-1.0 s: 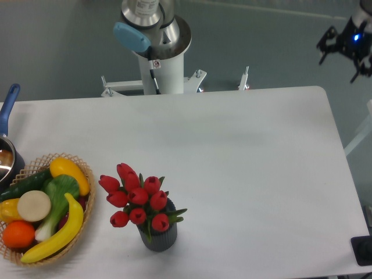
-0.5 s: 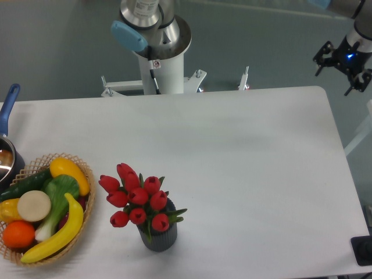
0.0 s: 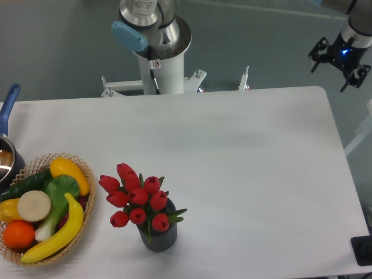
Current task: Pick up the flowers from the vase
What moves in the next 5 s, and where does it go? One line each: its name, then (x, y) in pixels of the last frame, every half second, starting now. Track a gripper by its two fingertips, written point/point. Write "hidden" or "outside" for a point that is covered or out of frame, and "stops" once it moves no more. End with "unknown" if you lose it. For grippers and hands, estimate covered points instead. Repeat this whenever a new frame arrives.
red tulip bouquet: (141, 201) (141, 201) (141, 201) (141, 201) (141, 201) (141, 201) (135, 203) (138, 208) (139, 199) (137, 179) (150, 170)
dark gray ribbed vase: (157, 224) (157, 224) (157, 224) (157, 224) (157, 224) (157, 224) (156, 223) (146, 218) (146, 216) (144, 214) (144, 213)
gripper: (340, 89)/(313, 71) (323, 95)/(293, 83) (273, 126)/(244, 109) (207, 159)/(180, 135) (169, 202)/(145, 173) (163, 213)/(141, 183) (151, 210)/(140, 195) (147, 204)/(145, 202) (146, 194)/(144, 192) (137, 174)/(135, 172) (141, 165)/(138, 163)

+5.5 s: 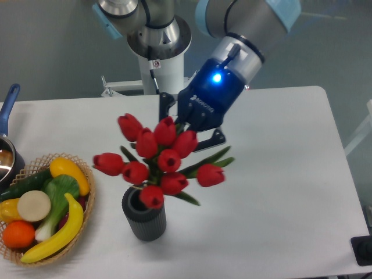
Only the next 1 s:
red tulip bouquet: (162, 161) (245, 172) (292, 176)
gripper: (162, 162)/(159, 160) (236, 166)/(236, 166) (287, 161)/(287, 161)

